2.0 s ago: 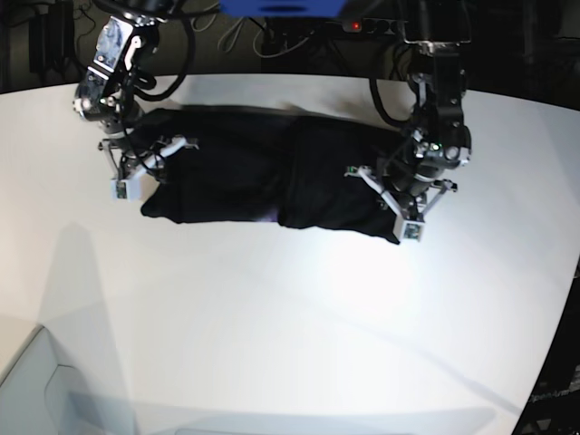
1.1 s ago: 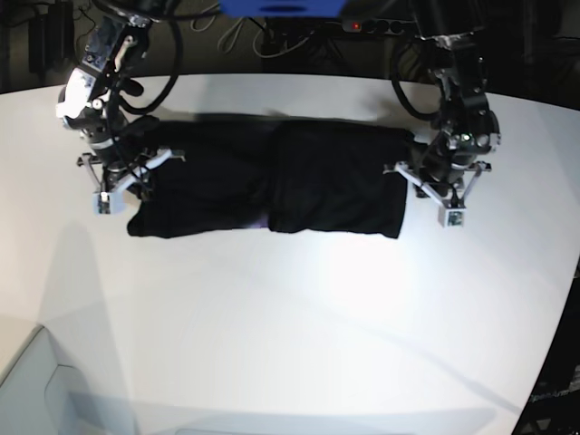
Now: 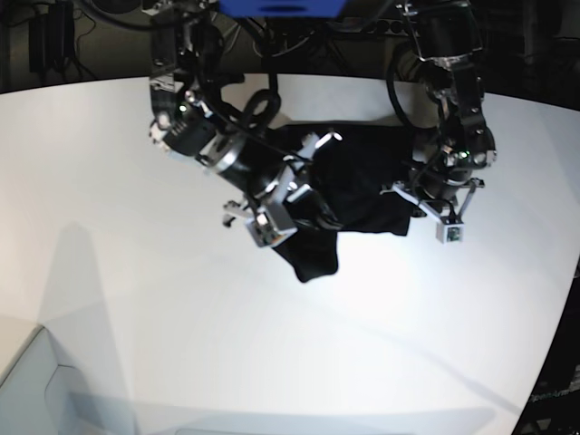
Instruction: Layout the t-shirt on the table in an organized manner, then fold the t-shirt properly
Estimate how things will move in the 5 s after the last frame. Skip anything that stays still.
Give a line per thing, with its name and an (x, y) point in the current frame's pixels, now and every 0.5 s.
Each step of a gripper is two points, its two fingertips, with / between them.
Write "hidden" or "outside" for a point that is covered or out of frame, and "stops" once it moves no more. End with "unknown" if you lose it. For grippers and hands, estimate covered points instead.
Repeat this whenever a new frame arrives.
black printed t-shirt: (331, 187) (344, 189) (350, 188) stops
robot's left gripper: (411, 207)/(410, 207) (411, 207)/(411, 207) (430, 197)/(429, 197) (478, 187)/(478, 187) (482, 193)/(482, 193) (509, 199)/(487, 203) (510, 200)/(487, 203) (519, 189)/(483, 202) (443, 191)/(409, 200) (398, 185)/(366, 193) (383, 201)/(381, 201)
robot's right gripper: (332, 220)/(328, 223) (389, 215)/(386, 218) (399, 212)/(396, 215) (399, 202)/(392, 208) (404, 222)/(386, 237) (346, 210)/(327, 220) (414, 133)/(400, 150) (339, 198)/(318, 211) (306, 187)/(271, 202) (300, 180)/(265, 196) (299, 180)/(264, 196)

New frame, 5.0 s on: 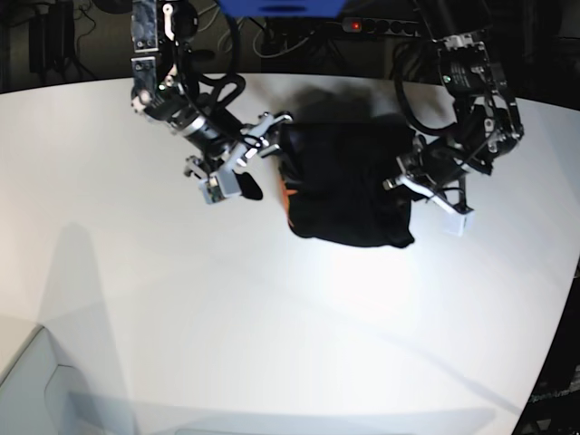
black printed t-shirt: (349, 184) (361, 180) (372, 175) (375, 175) (379, 178) (379, 180) (379, 180) (369, 184) (342, 194) (319, 194) (297, 198)
robot's left gripper: (383, 201)/(381, 201) (420, 205)/(418, 205) (420, 178)/(418, 179) (425, 178)/(423, 179) (428, 189)/(426, 189) (430, 190)/(428, 191) (439, 184)/(422, 196) (424, 189)/(398, 198) (392, 208)/(365, 214) (344, 218)/(340, 215) (289, 224)/(288, 219)
robot's right gripper: (299, 180)/(264, 196) (299, 180)/(264, 196) (305, 181)/(273, 196) (337, 202)/(335, 203) (349, 208)/(348, 208) (338, 208)/(337, 208) (338, 207)/(337, 207) (339, 211)/(337, 212) (271, 205)/(269, 205) (203, 197)/(202, 197) (185, 175)/(184, 176)

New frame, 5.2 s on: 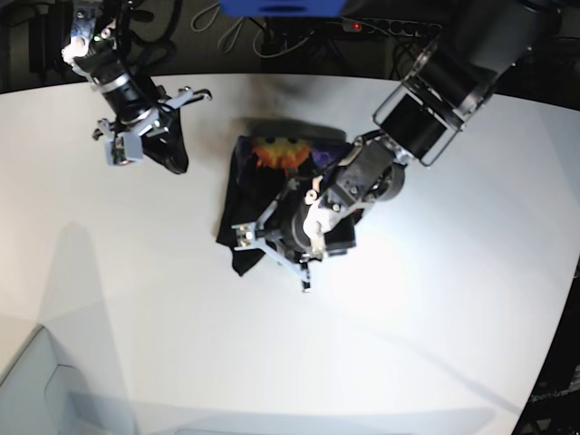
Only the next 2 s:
robot's left gripper: (285, 232)/(284, 220) (273, 317)/(270, 266) (484, 281)/(448, 245) (538, 122)/(538, 122) (504, 17)/(503, 17)
robot's right gripper: (185, 169)/(183, 170) (187, 155)/(185, 155) (154, 130)/(152, 131) (91, 71)/(90, 71) (146, 10)/(145, 10)

